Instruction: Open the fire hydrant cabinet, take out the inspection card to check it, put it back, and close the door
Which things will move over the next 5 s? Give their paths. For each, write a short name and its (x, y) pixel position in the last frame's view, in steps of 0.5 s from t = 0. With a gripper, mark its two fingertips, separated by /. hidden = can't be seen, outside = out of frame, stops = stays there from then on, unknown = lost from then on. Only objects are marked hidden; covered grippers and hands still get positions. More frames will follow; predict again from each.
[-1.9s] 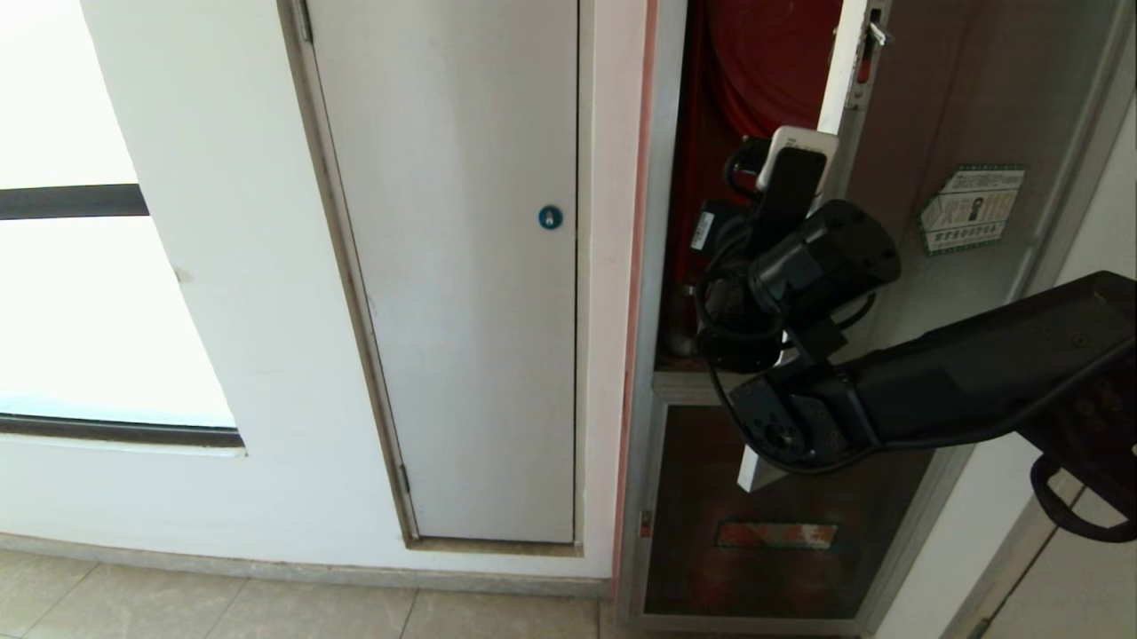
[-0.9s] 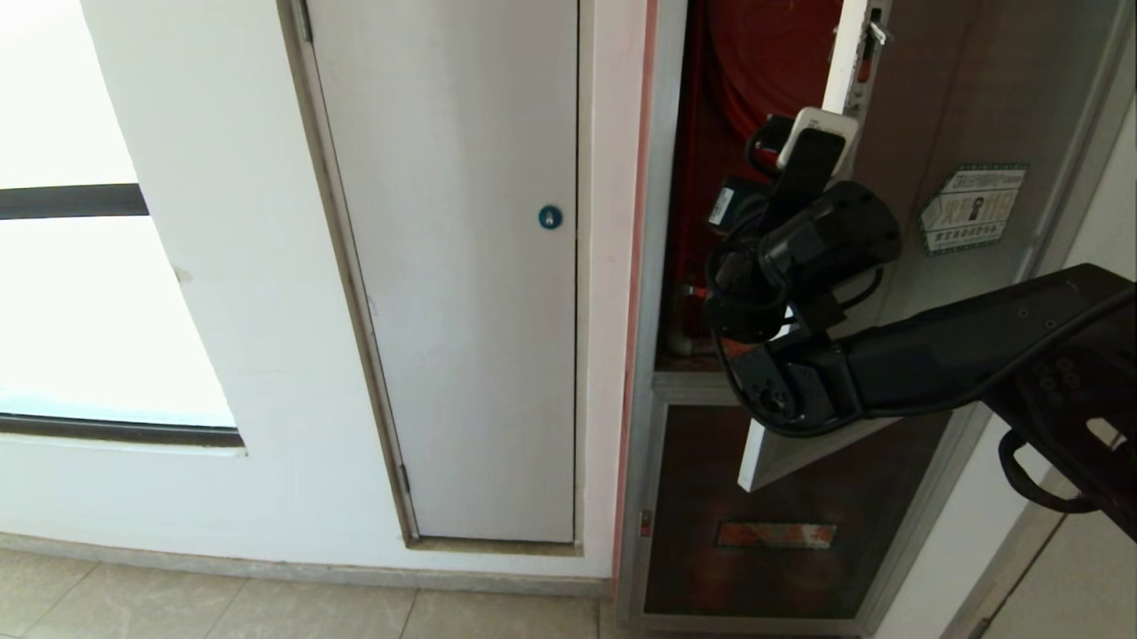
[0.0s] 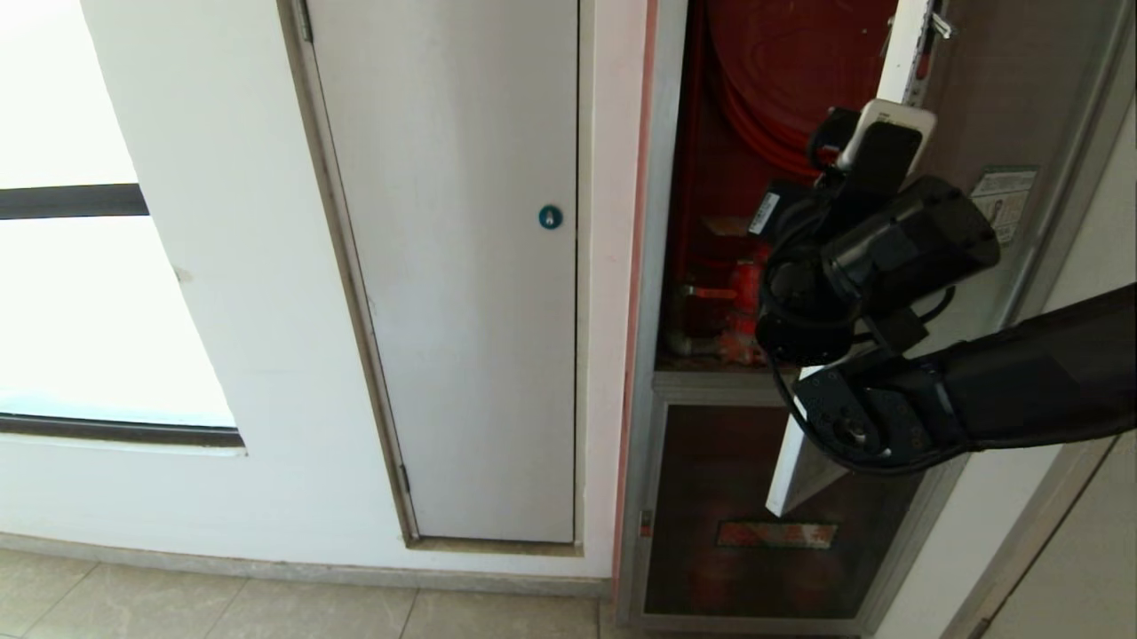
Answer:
glass cabinet door with metal frame: (965, 202) (999, 226) (1052, 275) (1077, 310) (1079, 304) (1082, 298) stops
black robot gripper: (824, 181)/(835, 186) (901, 178)/(916, 185) (1013, 174)/(1030, 181) outside outside outside outside outside outside outside outside

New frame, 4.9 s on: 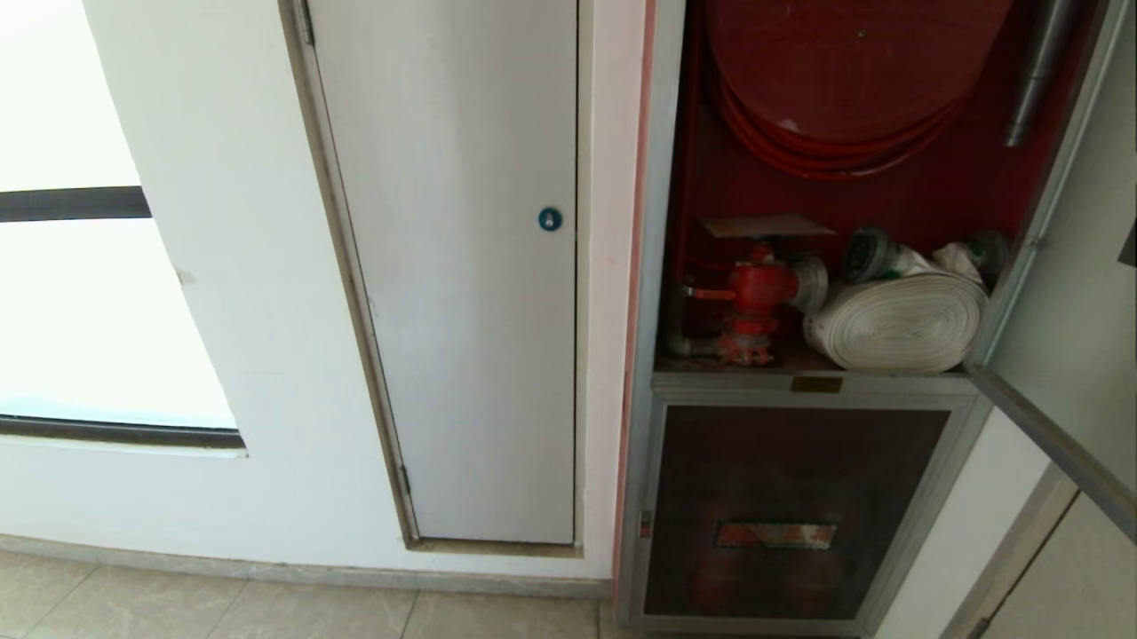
glass cabinet door with metal frame: (1084, 293) (1084, 293) (1084, 293) (1084, 293) (1084, 293) (1084, 293) (1084, 293) (1090, 308) (1106, 363) (1124, 436) hidden
inspection card in plastic sleeve: (767, 225) (767, 225) (767, 225) (767, 225) (767, 225) (767, 225) (767, 225) (776, 230) (801, 241) (839, 260) (884, 281)

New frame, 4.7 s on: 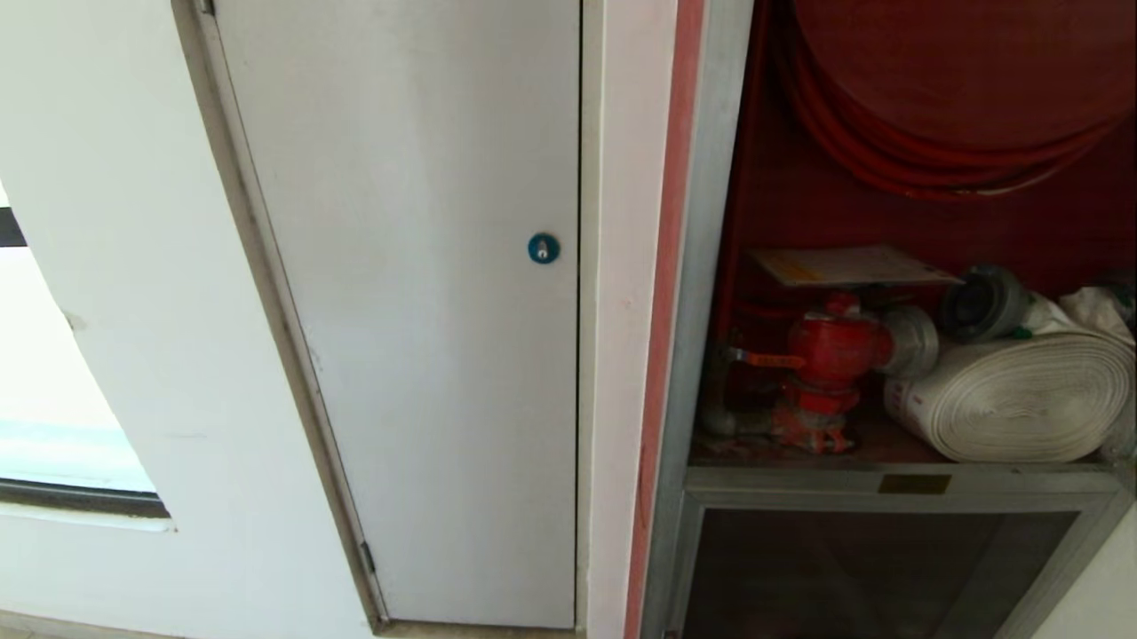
inspection card in plastic sleeve: (853, 266) (899, 288) (940, 307) stops

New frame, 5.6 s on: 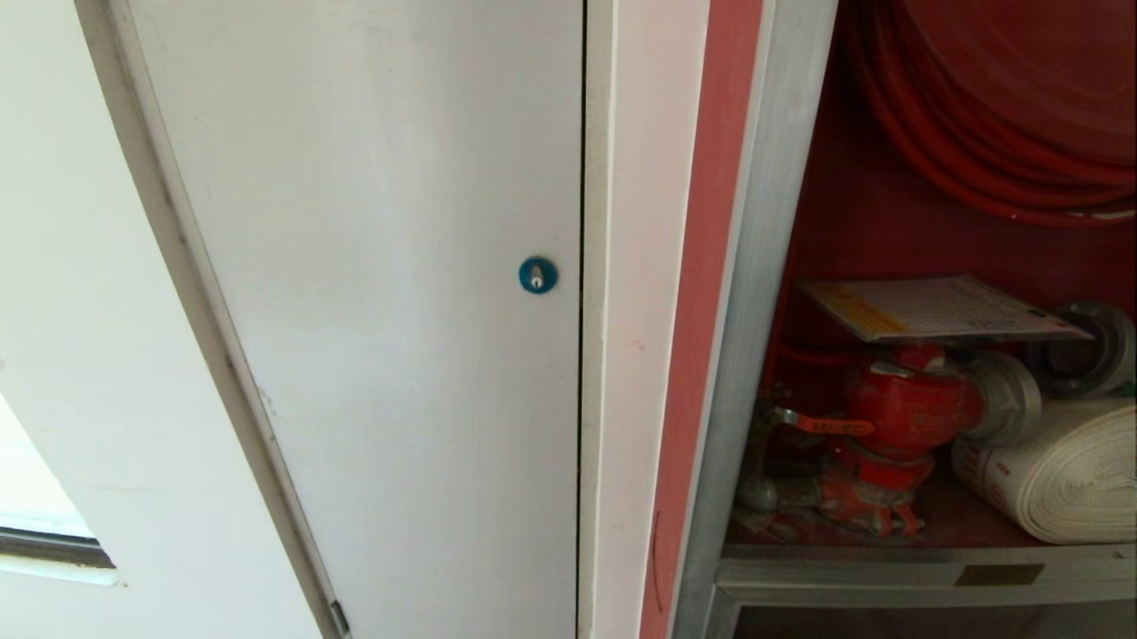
black robot gripper: outside outside outside (1082, 361)/(1079, 375) (1031, 343)/(1031, 386) (978, 325)/(982, 396) (907, 297)/(920, 393) (862, 282)/(880, 382) (850, 283)/(870, 377) (856, 299)/(867, 346) (870, 311)/(875, 324)

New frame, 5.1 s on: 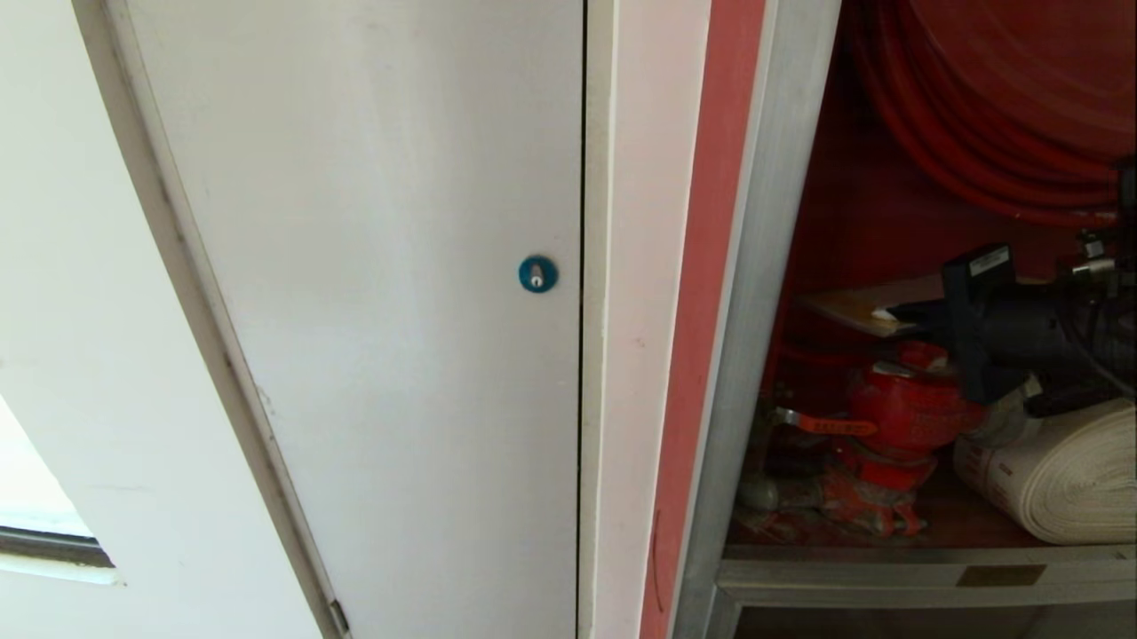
inspection card in plastic sleeve: (929, 304) (997, 305) (1104, 313) (1123, 350) (1048, 374) (911, 343) (769, 305) (686, 342) (665, 372) (700, 412) (713, 445)
black robot gripper: (872, 312)/(876, 321) (940, 318)/(943, 327) outside outside outside (968, 601)/(975, 609) (824, 578)/(831, 585) (755, 600)/(762, 607) (738, 615)/(745, 621) (748, 632)/(755, 637) outside

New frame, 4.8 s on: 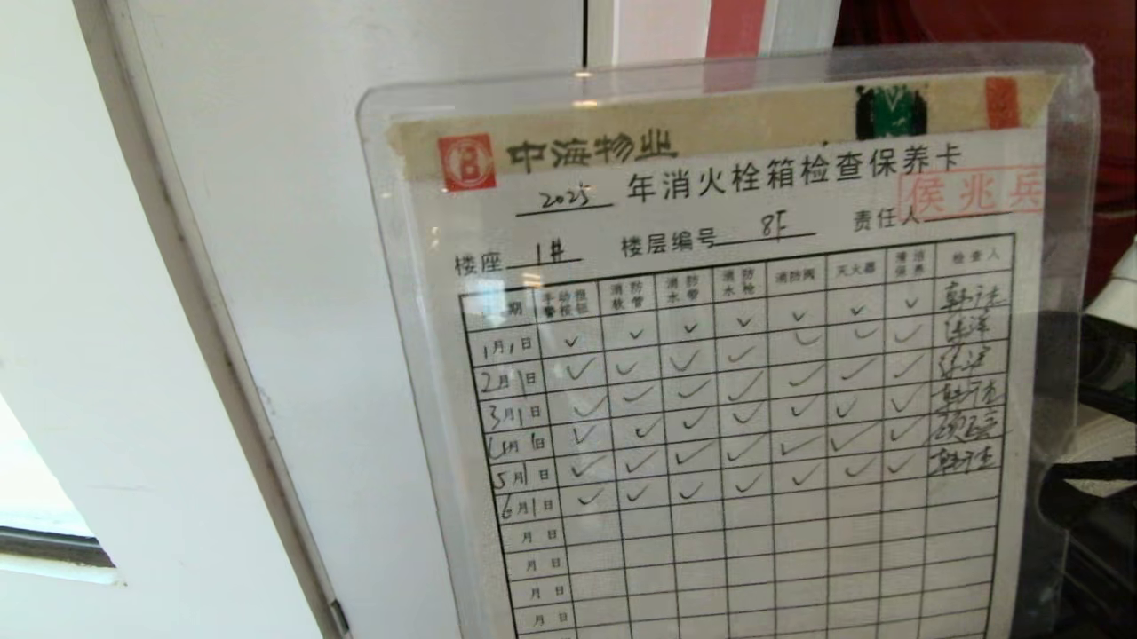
inspection card in plastic sleeve: (732, 435) (684, 461) (635, 487) (591, 513) (606, 540) (641, 569) (748, 544) (868, 477) (944, 361) (1028, 288) (1078, 240)
black robot gripper: outside outside outside outside outside outside outside outside (983, 551)/(989, 559) (1059, 405)/(1065, 416) (1086, 294)/(1091, 306)

